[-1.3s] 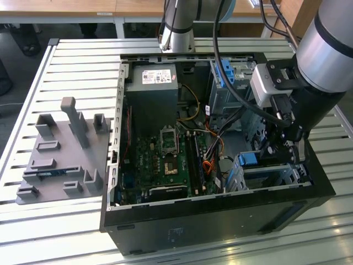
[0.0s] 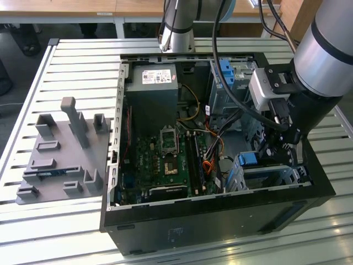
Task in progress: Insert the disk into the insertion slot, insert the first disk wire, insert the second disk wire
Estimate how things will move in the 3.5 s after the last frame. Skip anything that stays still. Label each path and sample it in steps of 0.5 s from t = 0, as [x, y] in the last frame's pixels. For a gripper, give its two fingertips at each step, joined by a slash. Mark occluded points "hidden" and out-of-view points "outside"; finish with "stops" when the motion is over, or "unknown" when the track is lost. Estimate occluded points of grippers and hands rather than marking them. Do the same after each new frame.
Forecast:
gripper: [268, 148]/[270, 150] [268, 148]/[269, 150] [268, 148]/[270, 150] [268, 144]/[271, 150] [269, 143]/[272, 148] [271, 143]/[272, 145] stops

